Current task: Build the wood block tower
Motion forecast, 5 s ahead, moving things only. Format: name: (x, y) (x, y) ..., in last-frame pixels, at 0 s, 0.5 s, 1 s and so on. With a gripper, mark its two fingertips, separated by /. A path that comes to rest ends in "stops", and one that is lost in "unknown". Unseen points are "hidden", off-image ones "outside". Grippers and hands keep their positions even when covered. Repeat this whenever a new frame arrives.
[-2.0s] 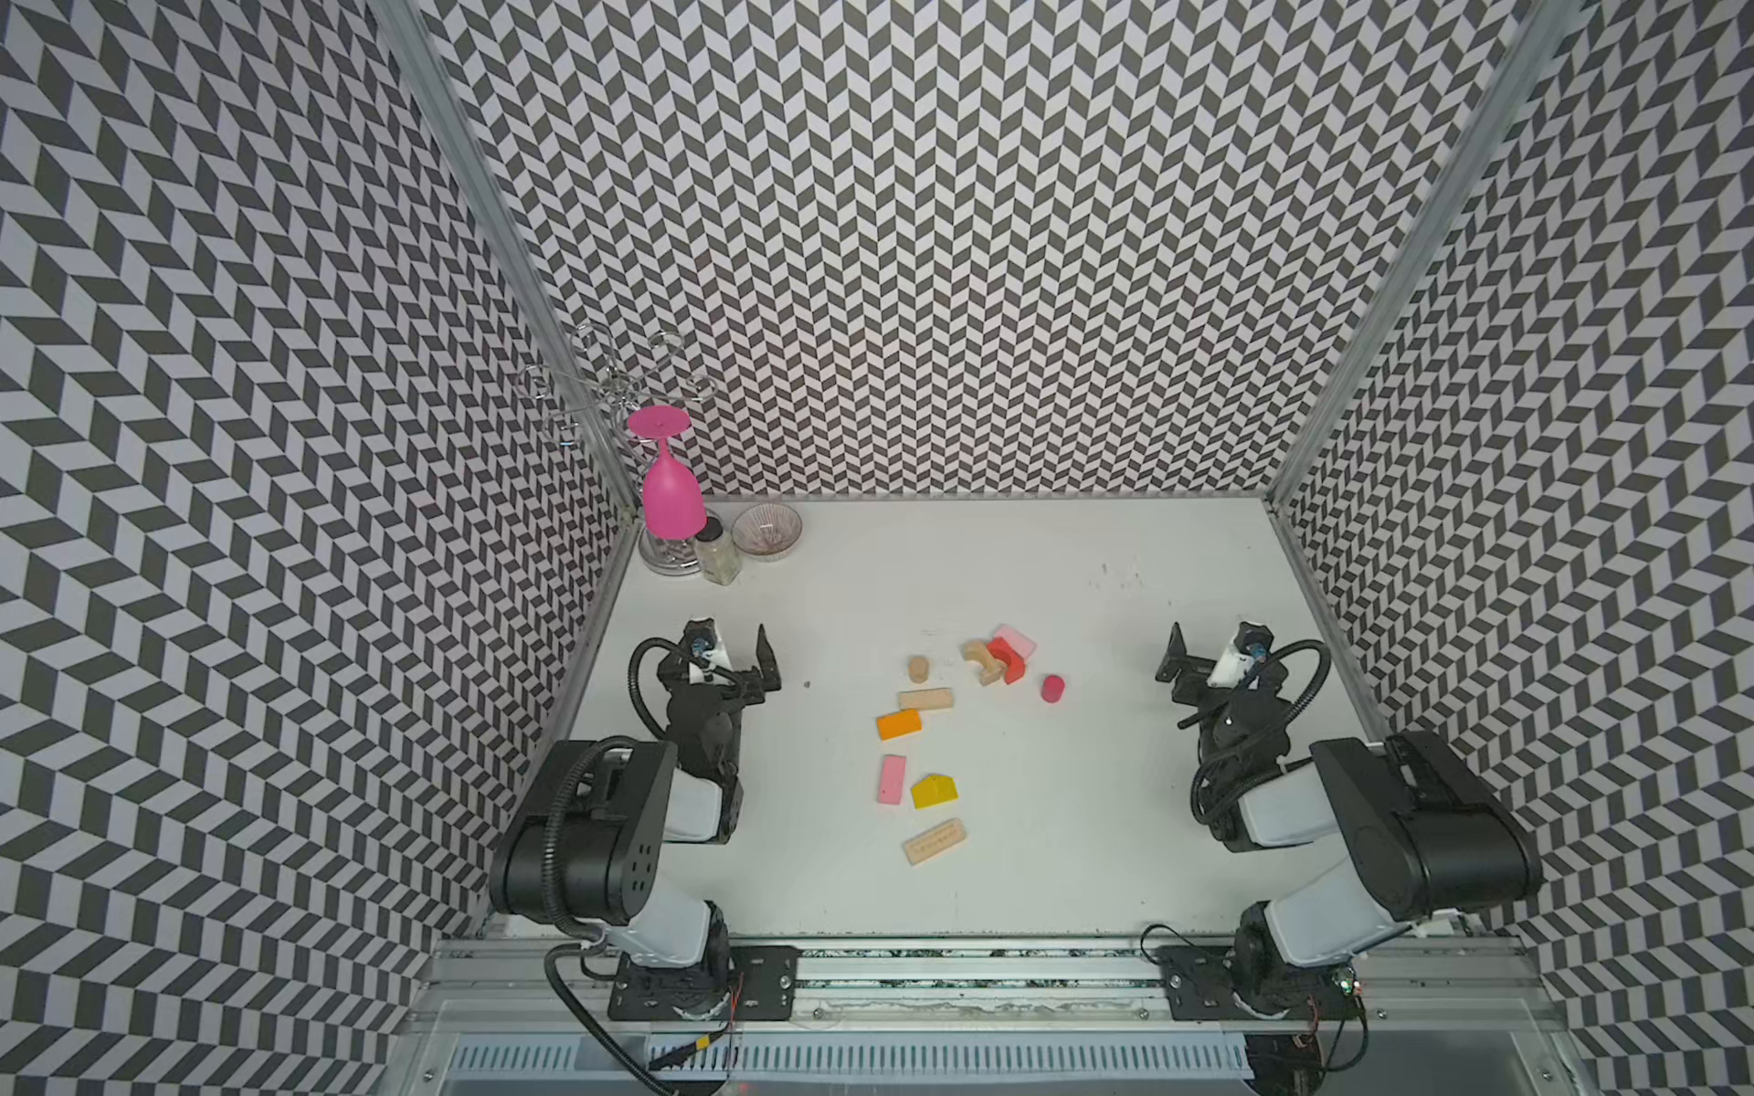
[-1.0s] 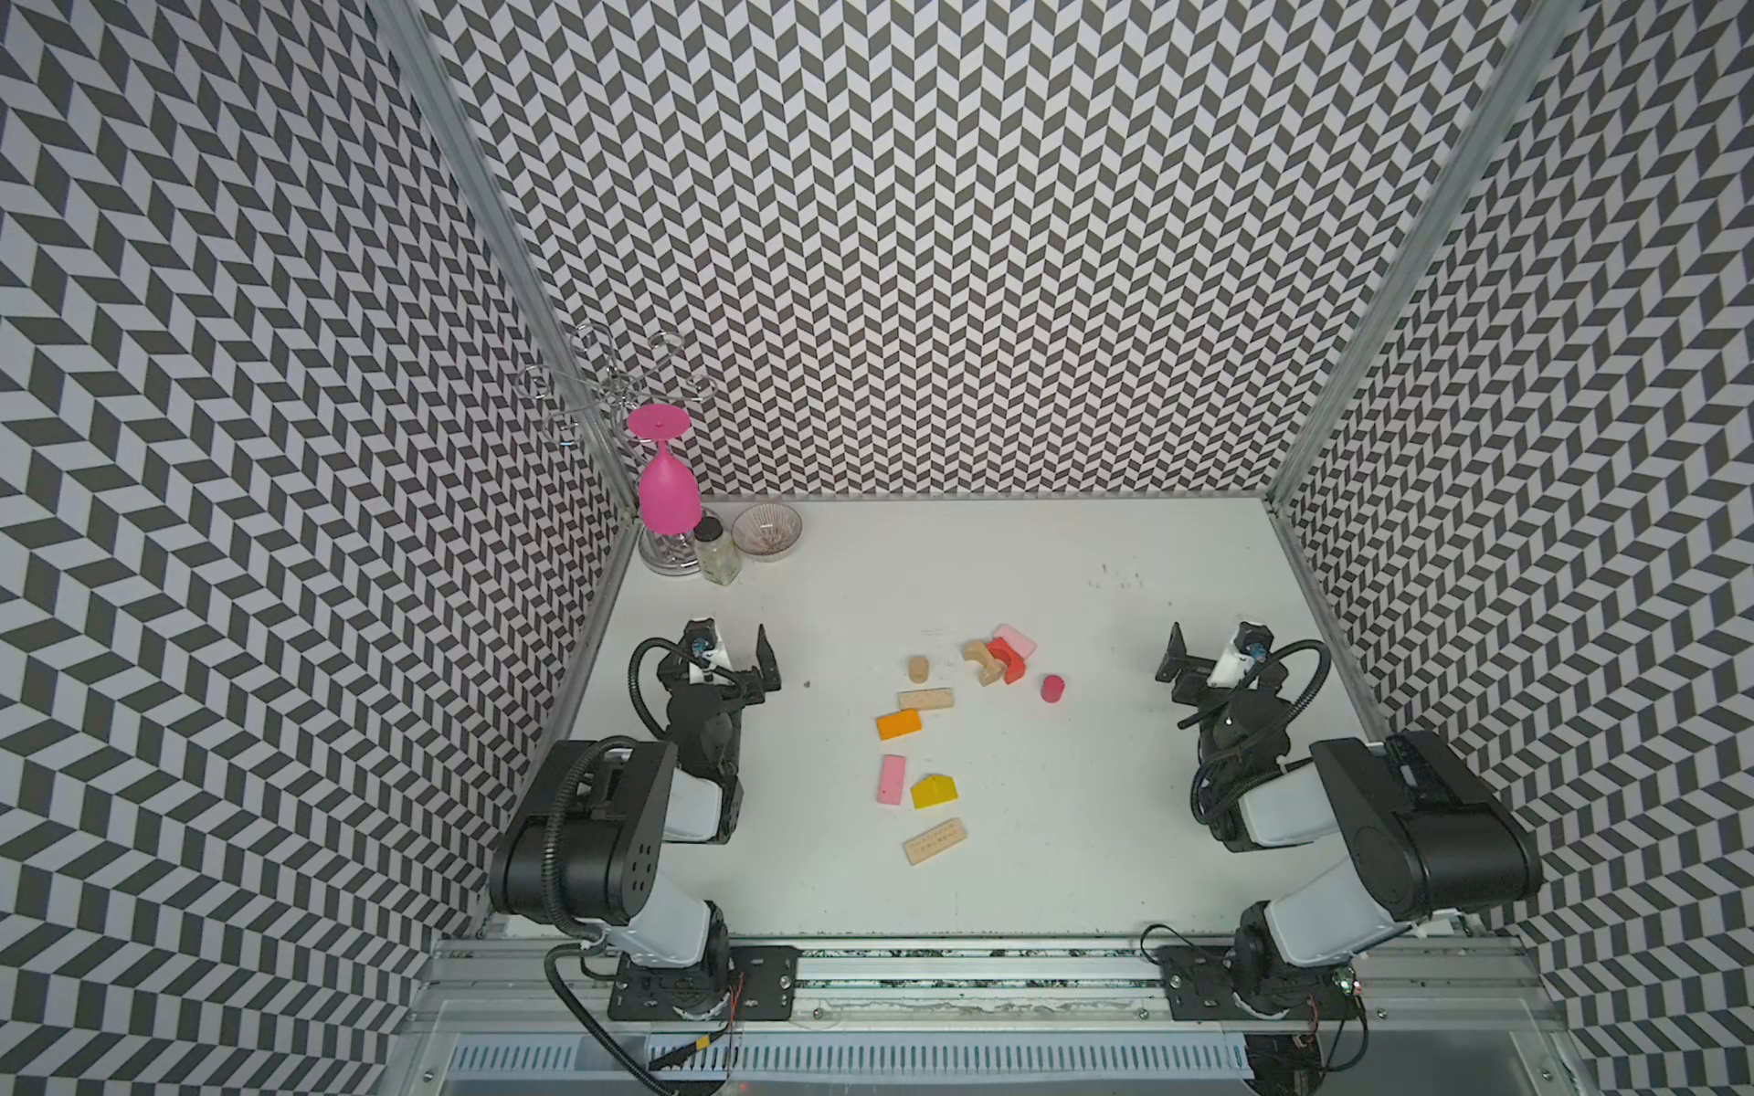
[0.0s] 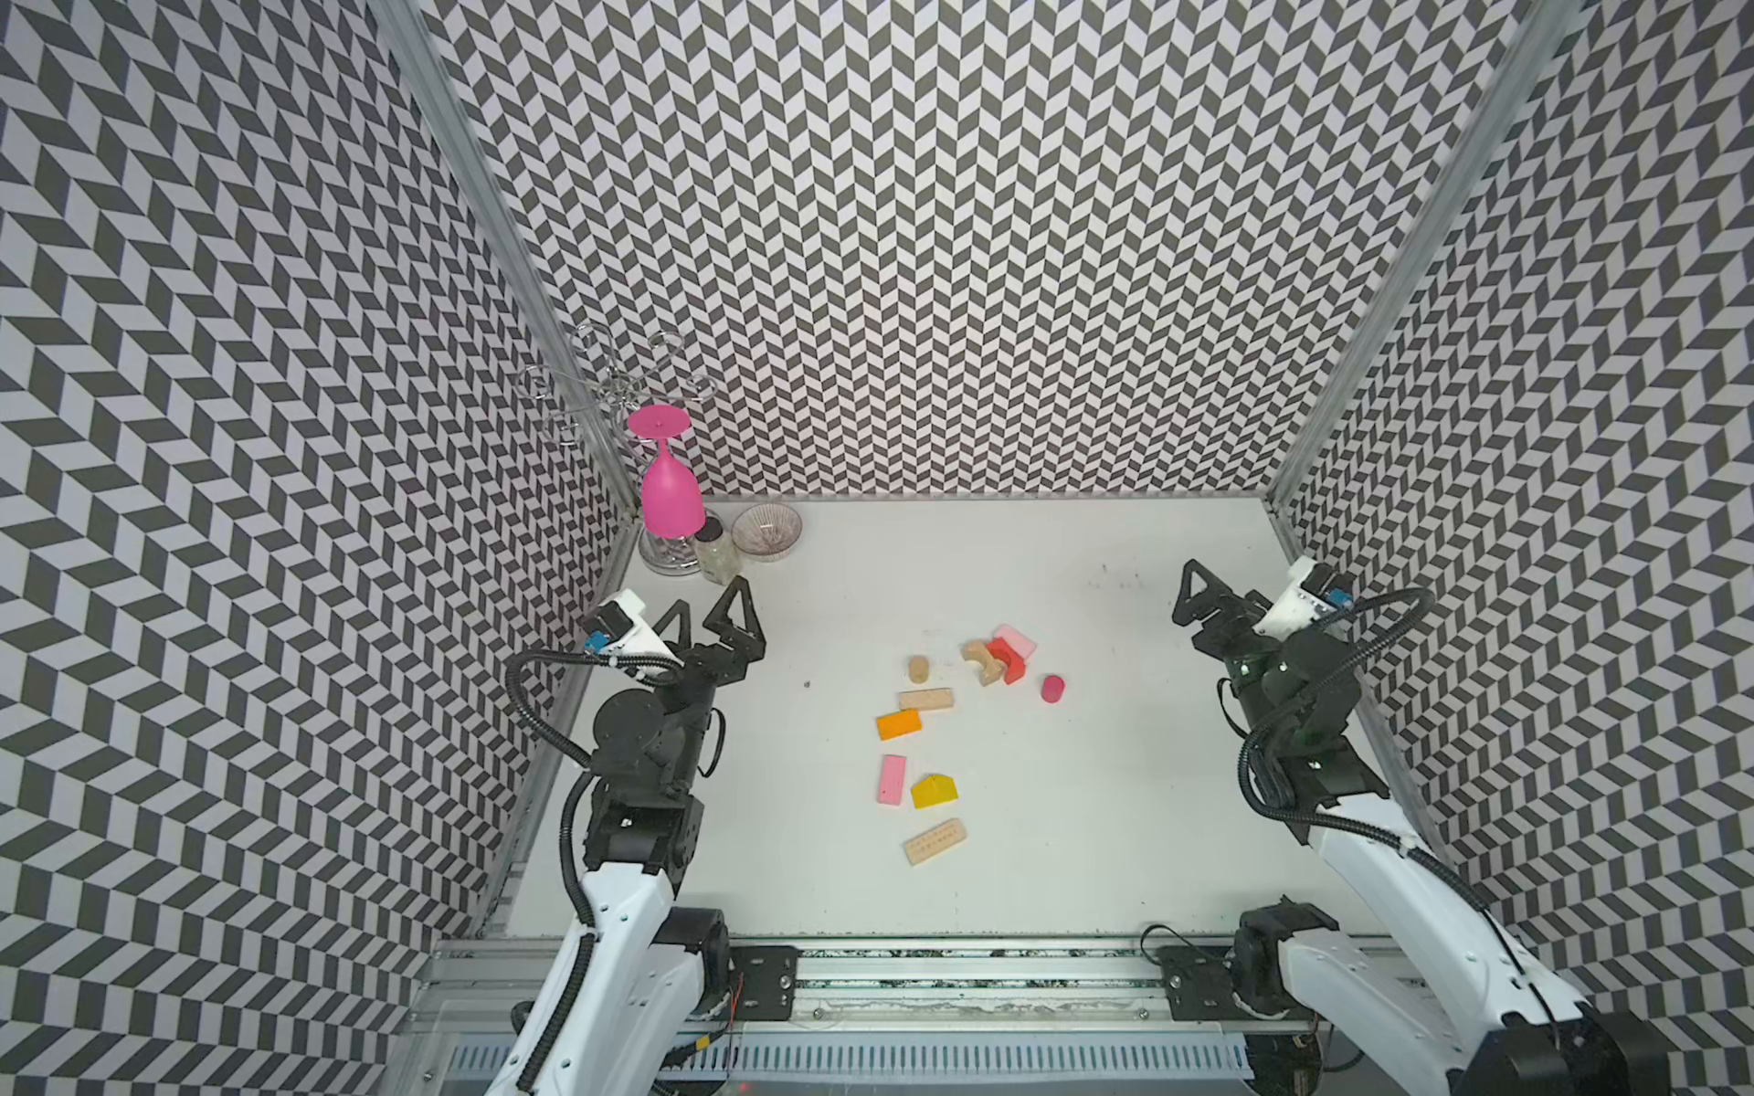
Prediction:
left gripper: (682, 600)/(740, 575) (647, 677)/(710, 641) (674, 666)/(735, 644) (666, 685)/(729, 652) stops
right gripper: (1189, 559)/(1255, 589) (1088, 625)/(1154, 630) (997, 660)/(1044, 660) (989, 677)/(1025, 666) (977, 660)/(1007, 650) (966, 658)/(995, 648) (960, 661)/(987, 648) (954, 655)/(978, 644) (948, 649)/(973, 638) (907, 688)/(932, 671) (904, 712)/(929, 693)

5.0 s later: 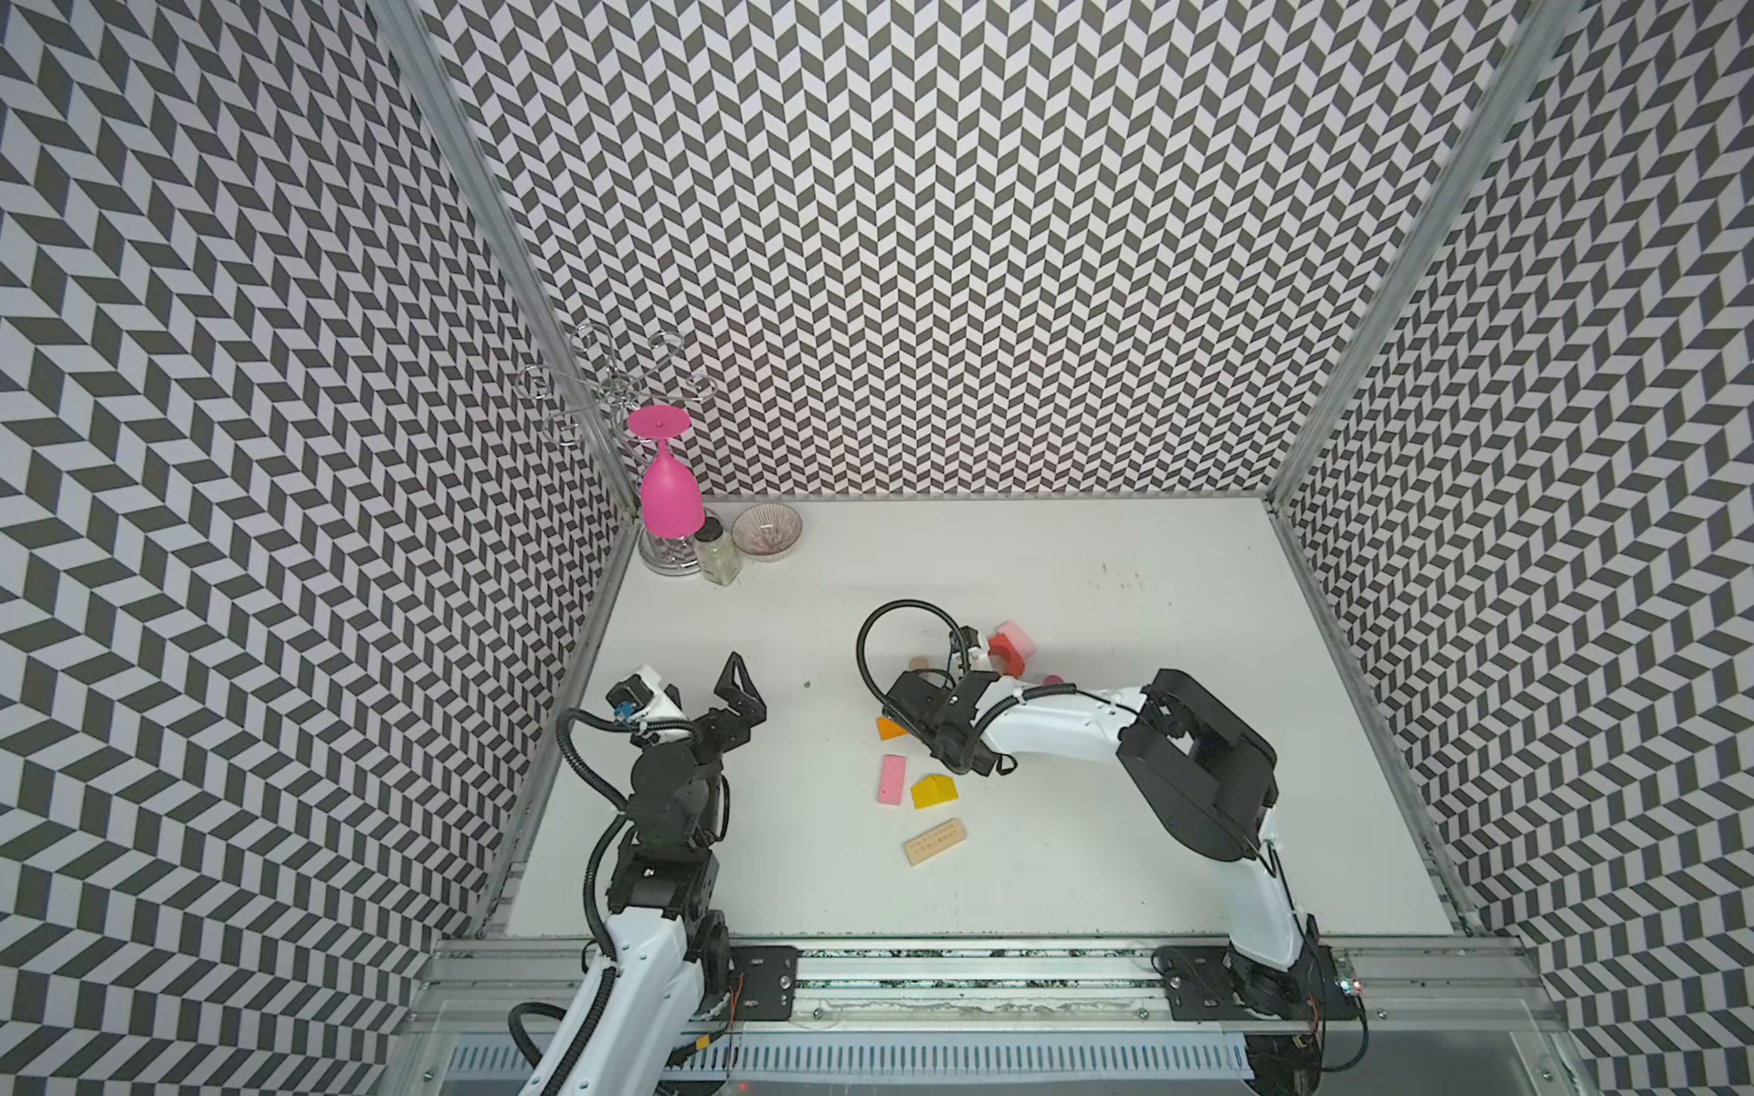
right gripper: (904, 712)/(929, 693) (882, 726)/(907, 710) (866, 732)/(891, 715) (891, 726)/(915, 710) (943, 715)/(968, 701) (944, 712)/(970, 701) (947, 713)/(972, 703) (950, 716)/(978, 704) (955, 718)/(983, 702) (960, 712)/(989, 698) (970, 712)/(1003, 696)

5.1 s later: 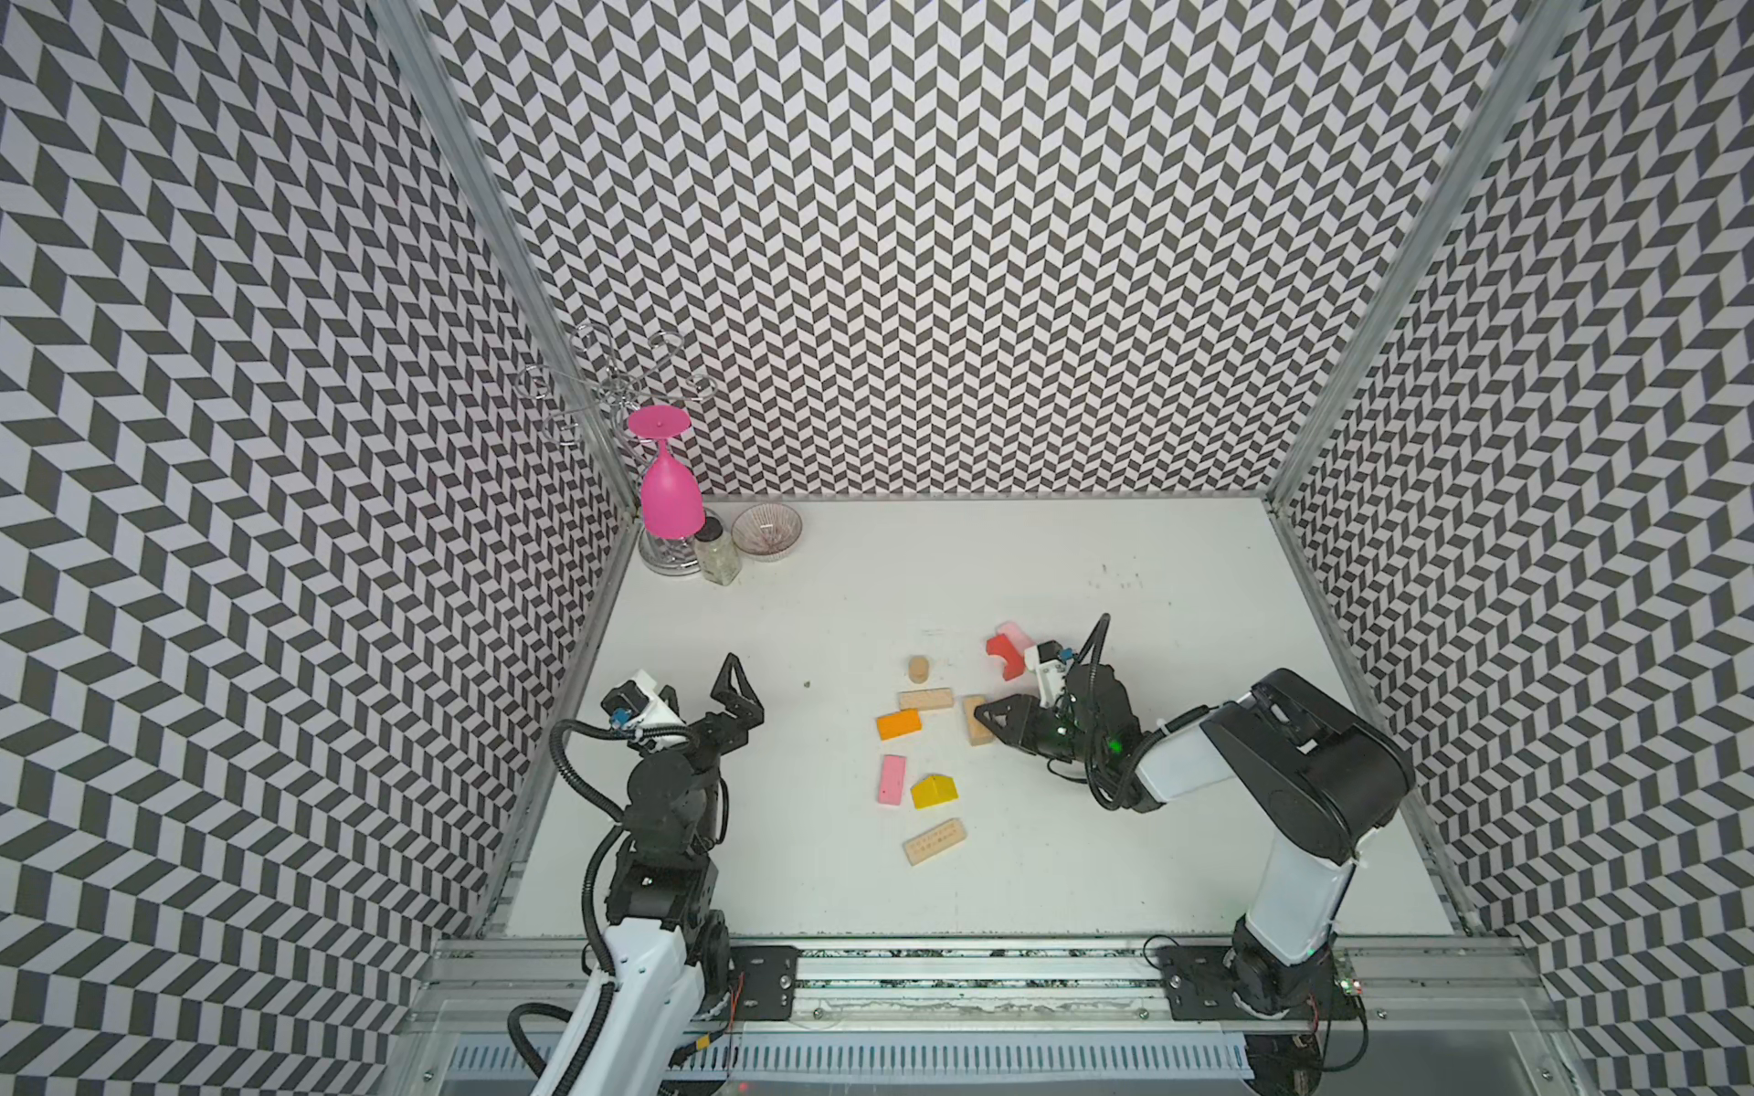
left gripper: (669, 682)/(732, 652) (669, 682)/(732, 652) (688, 680)/(752, 655) (729, 675)/(794, 662) (796, 681)/(855, 656) (806, 682)/(863, 655) (802, 680)/(858, 651) (791, 677)/(851, 650) (780, 677)/(843, 653) stops
right gripper: (973, 712)/(1009, 696) (987, 702)/(1025, 689) (996, 688)/(1029, 673) (997, 671)/(1021, 647) (997, 669)/(1015, 644) (993, 655)/(1012, 637) (973, 663)/(994, 647) (947, 686)/(969, 670) (936, 700)/(958, 683) (932, 708)/(954, 692) (929, 714)/(951, 698)

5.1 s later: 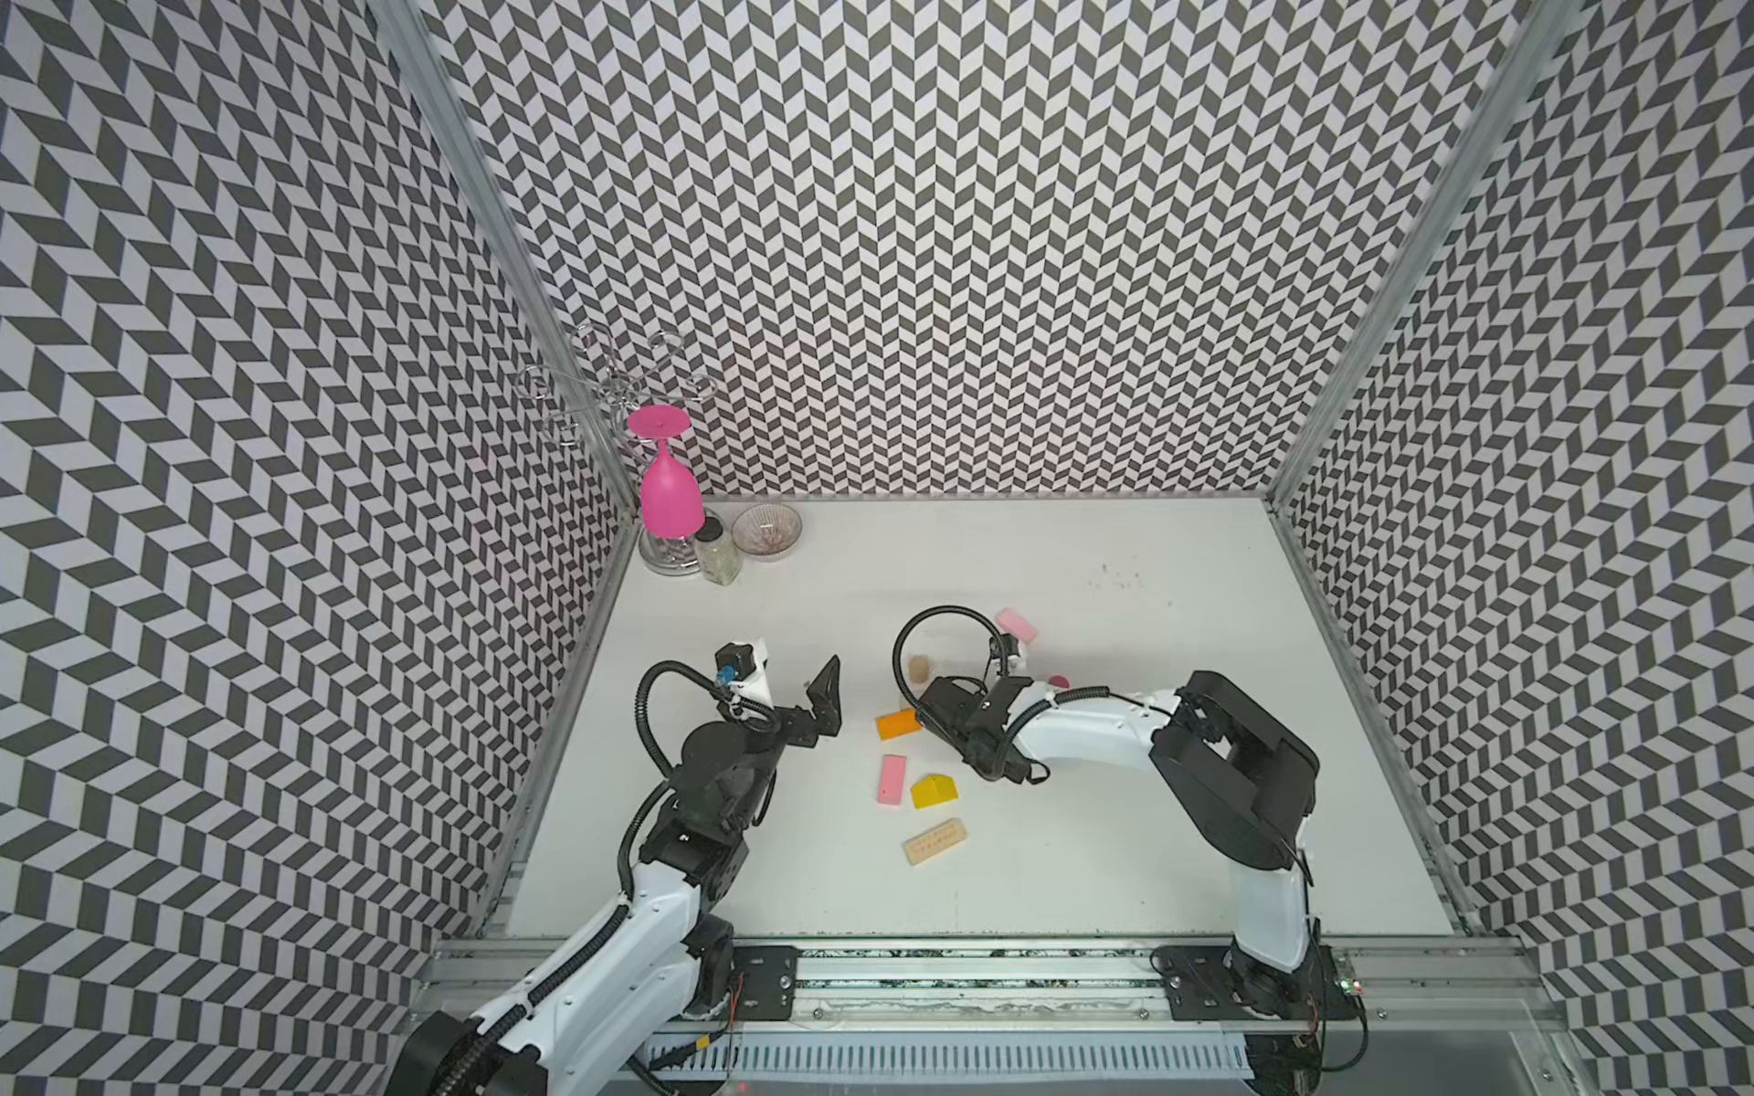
left gripper: (773, 680)/(836, 655) (770, 680)/(833, 656) (767, 680)/(830, 658) (767, 680)/(830, 658) (767, 680)/(830, 658) (767, 680)/(830, 658) (767, 680)/(830, 658) (759, 671)/(825, 655) (844, 677)/(902, 682) (890, 694)/(929, 706) (924, 697)/(947, 714)
right gripper: (929, 715)/(951, 699) (932, 721)/(954, 704) (935, 726)/(956, 710) (925, 722)/(947, 706) (898, 734)/(920, 718) (893, 733)/(915, 717) (888, 723)/(913, 707) (899, 710)/(932, 688) (1058, 729)/(1140, 721) (1048, 717)/(1135, 710) (1039, 710)/(1126, 704)

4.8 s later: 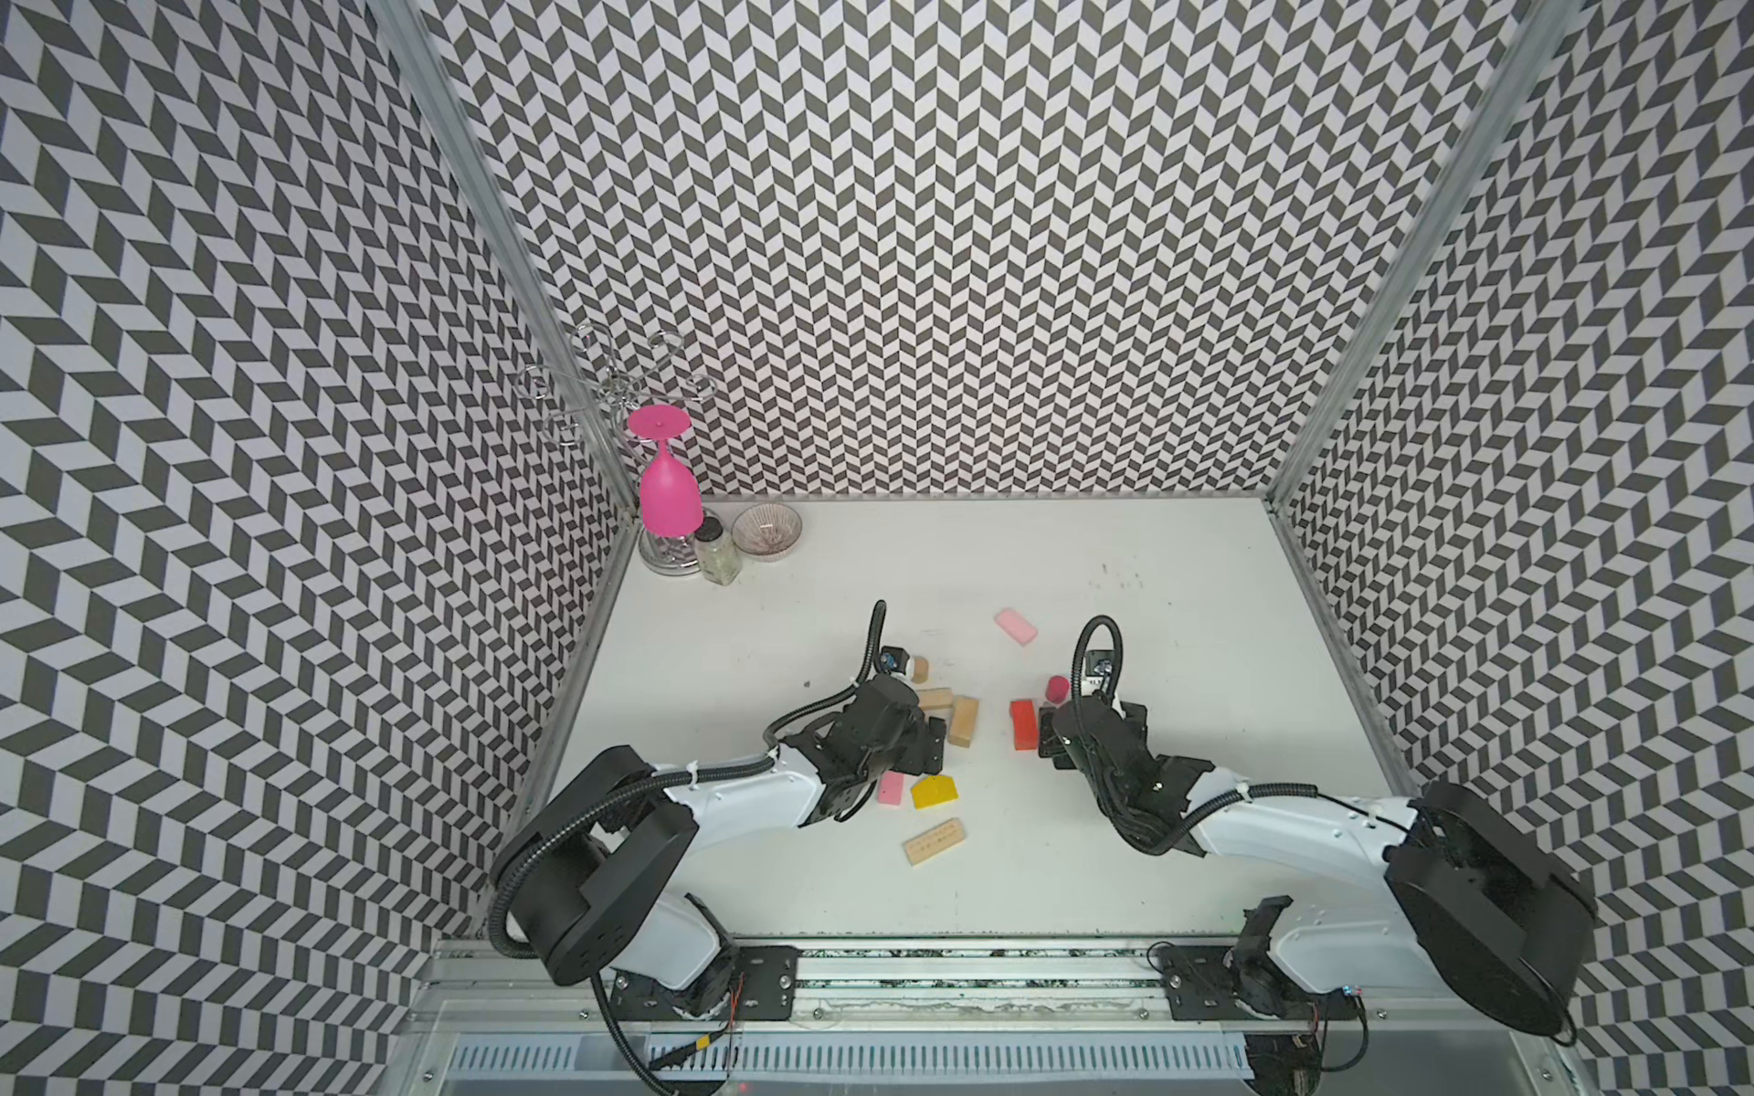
left gripper: (918, 704)/(946, 721) (932, 692)/(950, 710) (946, 701)/(958, 723) (954, 704)/(965, 729) (959, 707)/(968, 732) (959, 707)/(968, 732) (959, 707)/(968, 732) (909, 689)/(926, 707) (826, 658)/(858, 666) (743, 628)/(789, 625) (709, 626)/(762, 619)
right gripper: (1042, 710)/(1132, 704) (1035, 711)/(1119, 705) (1028, 716)/(1109, 706) (1022, 718)/(1102, 707) (1014, 715)/(1093, 704) (1009, 712)/(1091, 701) (1007, 712)/(1091, 699) (1017, 694)/(1094, 682) (1036, 662)/(1099, 653) (1054, 631)/(1104, 625) (1034, 631)/(1078, 621)

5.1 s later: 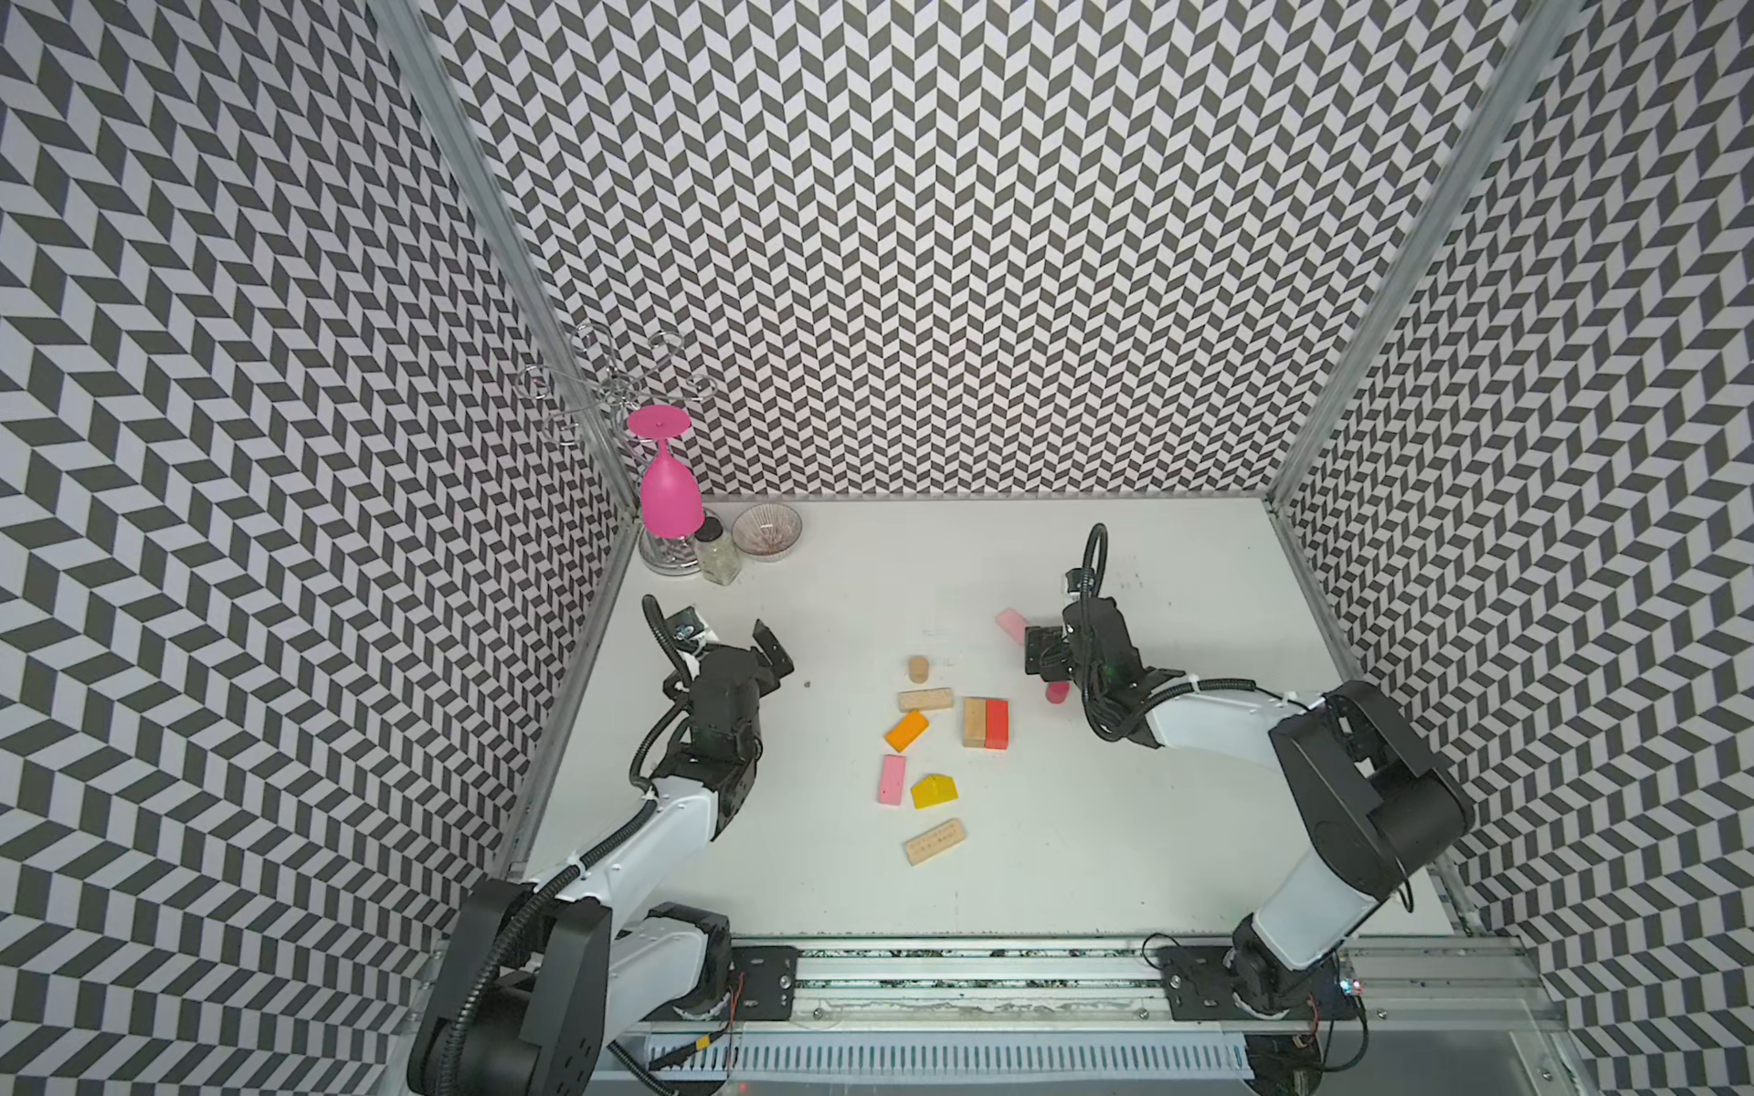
right gripper: (1028, 633)/(1072, 622) (959, 682)/(1006, 674) (951, 781)/(1002, 768) (936, 845)/(993, 826) (915, 879)/(974, 836) (895, 875)/(926, 839) (893, 868)/(915, 841) (906, 848)/(928, 821) (916, 759)/(938, 733) (924, 687)/(946, 662) (924, 682)/(946, 658)

